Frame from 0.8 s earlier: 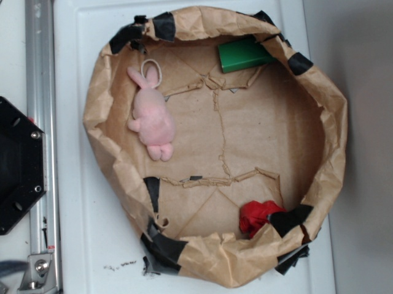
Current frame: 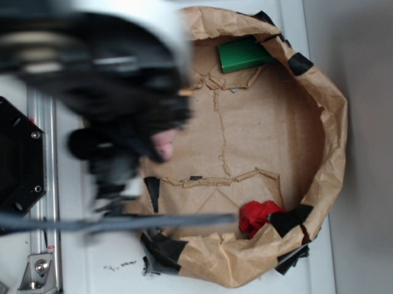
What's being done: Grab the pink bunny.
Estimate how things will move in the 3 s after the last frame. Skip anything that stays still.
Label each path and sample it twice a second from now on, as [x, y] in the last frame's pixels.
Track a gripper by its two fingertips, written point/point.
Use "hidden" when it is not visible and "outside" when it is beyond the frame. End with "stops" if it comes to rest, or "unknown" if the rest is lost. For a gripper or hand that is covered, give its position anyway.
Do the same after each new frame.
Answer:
robot's right gripper: [118, 96]/[111, 178] [207, 97]/[196, 161] [204, 100]/[187, 158] [174, 106]/[143, 150] [180, 113]/[149, 151] [173, 118]/[150, 151] [222, 102]/[209, 149]

